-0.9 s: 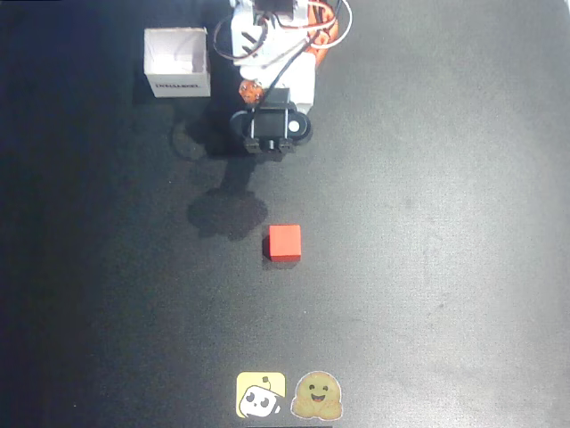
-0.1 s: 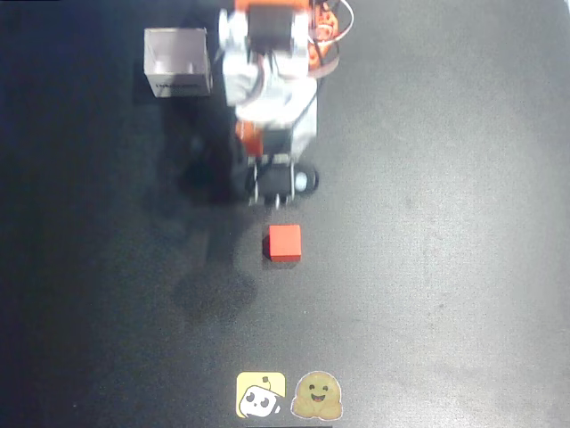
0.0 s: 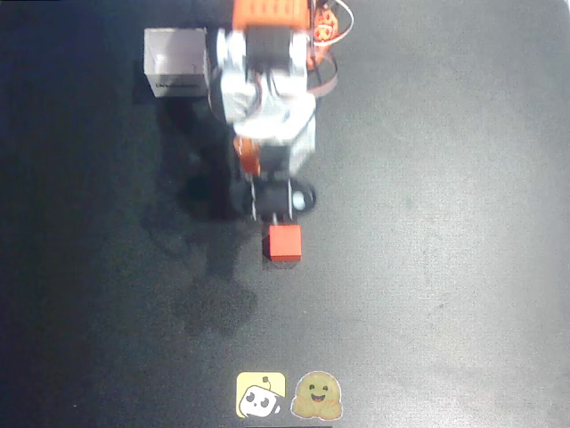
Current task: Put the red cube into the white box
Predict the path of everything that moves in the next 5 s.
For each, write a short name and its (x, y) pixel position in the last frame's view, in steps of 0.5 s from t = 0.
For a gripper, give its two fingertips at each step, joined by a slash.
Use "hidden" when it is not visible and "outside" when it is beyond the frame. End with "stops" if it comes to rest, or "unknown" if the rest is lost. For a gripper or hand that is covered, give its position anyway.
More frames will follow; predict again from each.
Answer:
red cube: (285, 243) hidden (285, 242) (284, 241) (284, 240) (281, 222) (199, 122) (160, 59) (165, 49) (176, 57) (184, 63)
gripper: (288, 167)/(271, 169) (300, 197)/(267, 202) (308, 210)/(271, 215) (308, 221)/(272, 225) (309, 229)/(291, 231) (302, 213)/(283, 211) (229, 119)/(215, 107) (193, 68)/(183, 54) (198, 59)/(189, 45) (204, 52)/(194, 37) (193, 52)/(182, 39)

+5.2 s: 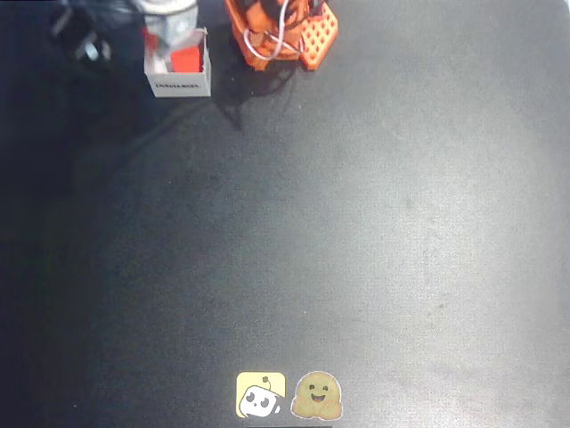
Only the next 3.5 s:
gripper: (177, 62)/(177, 61) (226, 166)/(225, 166) (281, 152)/(281, 152) (293, 126)/(293, 126) (294, 126)/(294, 126) (295, 147)/(295, 147) (292, 138)/(292, 138) (292, 138)/(292, 138)

